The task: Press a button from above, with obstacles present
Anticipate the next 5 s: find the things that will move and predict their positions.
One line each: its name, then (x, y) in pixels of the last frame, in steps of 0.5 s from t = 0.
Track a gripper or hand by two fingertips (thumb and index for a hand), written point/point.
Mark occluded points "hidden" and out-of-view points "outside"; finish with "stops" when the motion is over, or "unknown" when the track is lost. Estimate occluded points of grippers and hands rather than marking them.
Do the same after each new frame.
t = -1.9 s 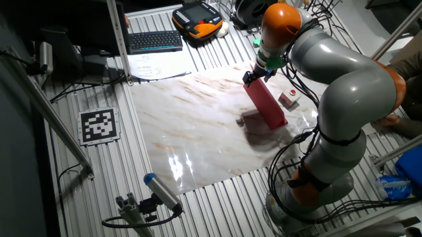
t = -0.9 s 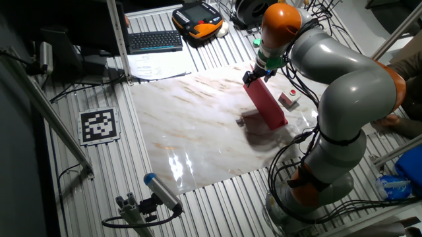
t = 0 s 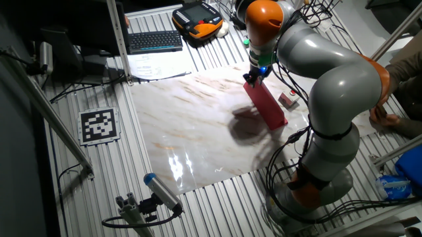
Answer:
human hand: (378, 114)/(371, 117) (378, 114)/(371, 117) (378, 114)/(371, 117) (378, 114)/(371, 117) (380, 117)/(372, 121) (381, 119)/(373, 123) (381, 119)/(372, 123) (380, 120)/(371, 124) (377, 120)/(369, 122) (376, 122)/(366, 129) (344, 112)/(335, 118)
gripper: (252, 85)/(259, 82) (255, 84)/(256, 84) (256, 84)/(256, 84) (256, 84)/(256, 84) (255, 84)/(255, 84) (255, 84)/(255, 84) (256, 84)/(256, 84) (260, 78)/(262, 77) (271, 71)/(272, 70) (280, 72)/(282, 72) (287, 76)/(288, 75)

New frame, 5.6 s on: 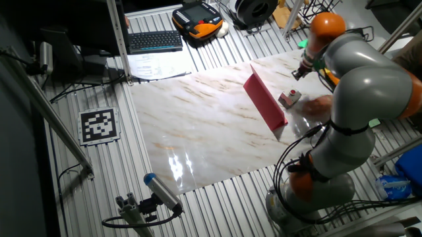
white box with red button: (289, 98) (285, 94) (284, 90) stops
human hand: (307, 99)/(298, 105) (297, 97)/(295, 95) (296, 96)/(291, 99) (293, 92)/(296, 86) (294, 97)/(296, 92) (321, 100)/(320, 95) (363, 107)/(357, 106) (365, 105)/(360, 107) stops
gripper: (297, 78)/(302, 76) (301, 77)/(306, 75) (299, 77)/(305, 74) (289, 74)/(298, 71) (287, 76)/(295, 73) (285, 80)/(293, 77) stops

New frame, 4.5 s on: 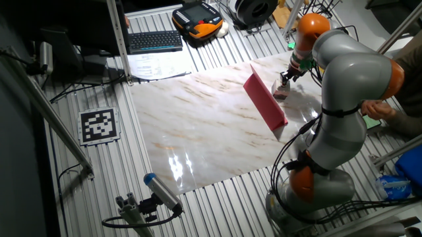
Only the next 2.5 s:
gripper: (283, 82)/(292, 80) (284, 83)/(292, 80) (283, 84)/(291, 81) (286, 81)/(294, 79) (290, 82)/(294, 81) (293, 84)/(293, 84)

